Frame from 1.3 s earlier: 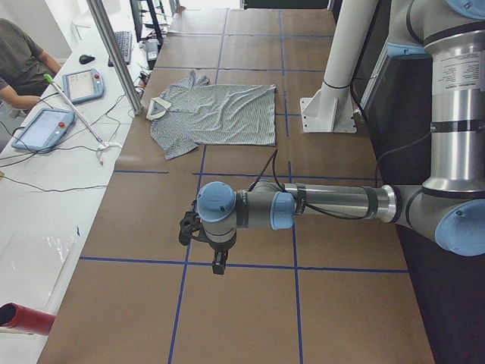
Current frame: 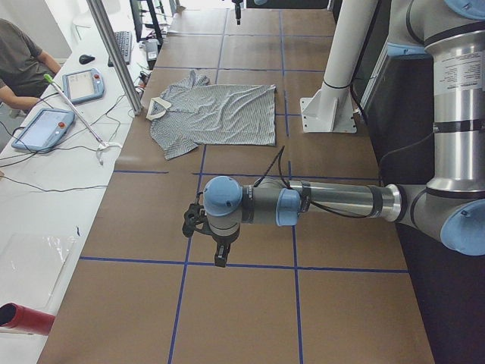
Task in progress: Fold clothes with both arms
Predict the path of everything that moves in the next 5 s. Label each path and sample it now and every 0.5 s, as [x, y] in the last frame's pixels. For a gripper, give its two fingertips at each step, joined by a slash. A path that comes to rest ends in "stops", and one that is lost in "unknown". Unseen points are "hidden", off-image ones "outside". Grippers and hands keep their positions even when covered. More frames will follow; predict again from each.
robot's left gripper: [224, 260]/[230, 232] [222, 250]/[230, 223] [221, 246]/[229, 219] [221, 245]/[229, 218] [221, 245]/[229, 218] [221, 245]/[229, 218] [221, 245]/[229, 218] [221, 245]/[230, 218] [221, 245]/[229, 218] [219, 240]/[228, 213] [204, 215]/[215, 192]
robot's right gripper: [238, 27]/[237, 22] [213, 49]/[215, 44] [196, 64]/[199, 58] [192, 72]/[195, 66] [191, 74]/[194, 69] [191, 75]/[193, 71] [192, 73]/[192, 73] [193, 82]/[193, 82] [187, 94]/[187, 94] [183, 96]/[183, 96] [179, 94]/[184, 90]

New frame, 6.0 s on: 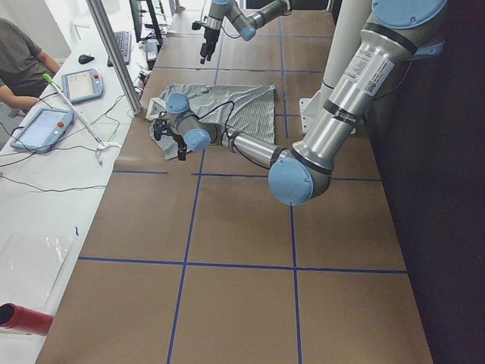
robot's left gripper: [184, 160]/[186, 142] [179, 162]/[180, 148] [175, 164]/[176, 155] [171, 160]/[172, 152] [168, 162]/[169, 154] [167, 161]/[168, 154] [167, 157]/[167, 157] [168, 144]/[168, 144] [175, 128]/[175, 127] stops

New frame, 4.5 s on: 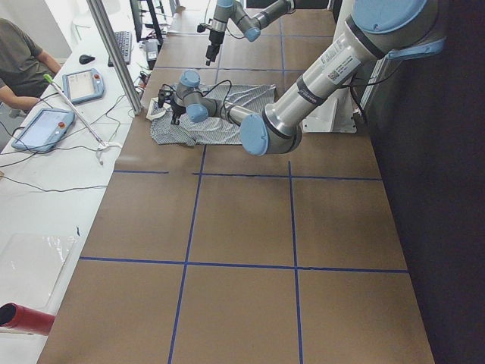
robot's left gripper: [174, 124]/[174, 124] [176, 126]/[176, 126] [180, 125]/[181, 119] [199, 125]/[201, 113] [206, 126]/[208, 114] [206, 126]/[209, 113] [207, 127]/[209, 114] [207, 128]/[209, 115] [207, 128]/[209, 115] [207, 129]/[209, 116] [214, 129]/[215, 115]
robot's right gripper: [207, 67]/[212, 63] [207, 67]/[212, 64] [210, 70]/[216, 67] [239, 85]/[245, 81] [262, 91]/[268, 86] [270, 87]/[276, 83] [271, 88]/[276, 84] [271, 89]/[276, 85] [272, 89]/[276, 86] [274, 88]/[274, 88] [273, 82]/[273, 82]

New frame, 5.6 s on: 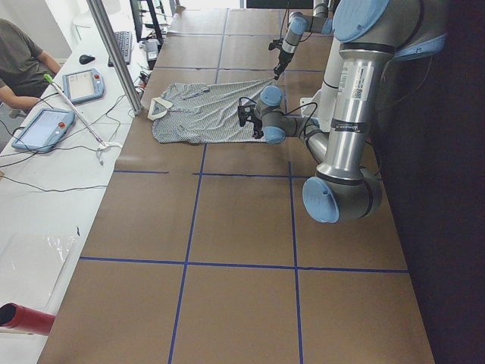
robot's left gripper: [254, 136]/[252, 123] [274, 139]/[271, 129] [276, 142]/[274, 134] [277, 143]/[275, 137] [276, 140]/[276, 139] [276, 135]/[276, 135] [281, 132]/[281, 132] [288, 124]/[288, 123] [286, 113]/[286, 113] [251, 109]/[251, 109] [212, 114]/[212, 114]
robot's right gripper: [275, 81]/[276, 81] [276, 81]/[276, 80] [276, 81]/[276, 80] [276, 81]/[276, 80] [276, 80]/[276, 80] [279, 81]/[279, 80] [286, 79]/[286, 79] [288, 75]/[289, 75] [282, 65]/[282, 65] [256, 65]/[256, 65] [225, 65]/[225, 65]

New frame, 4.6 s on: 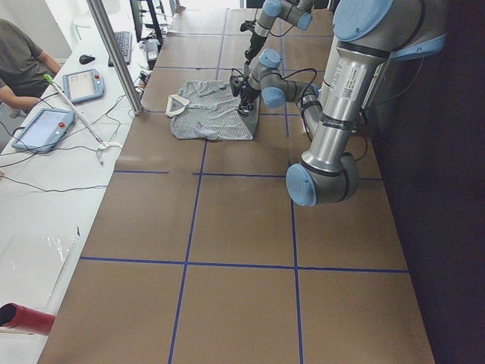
striped polo shirt: [217, 108] [212, 109] [208, 109] [205, 109] stops
robot's left gripper: [243, 109]/[242, 109] [207, 117]/[207, 117] [193, 123]/[193, 123] [187, 130]/[187, 130] [182, 131]/[182, 131] [180, 134]/[180, 134] [180, 135]/[180, 135] [181, 138]/[180, 129] [181, 137]/[180, 128] [182, 136]/[181, 126] [187, 133]/[186, 124]
robot's right gripper: [249, 65]/[249, 65] [221, 66]/[221, 66] [204, 72]/[204, 72] [198, 76]/[198, 76] [195, 76]/[195, 76] [193, 77]/[193, 77] [192, 78]/[193, 78] [192, 79]/[192, 79] [192, 80]/[192, 79] [192, 80]/[199, 75] [213, 76]/[220, 71]

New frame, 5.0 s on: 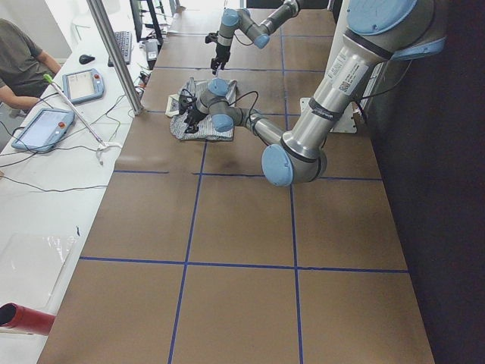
striped polo shirt: [203, 110] [203, 110] [203, 110] [206, 109] [210, 107] [214, 105] [236, 101] [265, 96] stops
robot's left gripper: [187, 133]/[186, 124] [188, 135]/[188, 125] [189, 136]/[188, 126] [189, 137]/[189, 127] [189, 138]/[189, 128] [191, 138]/[191, 129] [193, 136]/[192, 126] [203, 128]/[203, 118] [223, 121]/[221, 110] [250, 121]/[247, 111] [259, 130]/[256, 121]
robot's right gripper: [214, 76]/[221, 71] [231, 81]/[238, 77] [234, 85]/[240, 81] [234, 86]/[239, 82] [236, 84]/[236, 84] [244, 77]/[244, 77] [278, 76]/[278, 76] [311, 79]/[312, 78] [311, 79]/[319, 73] [286, 70]/[297, 65] [274, 67]/[286, 64]

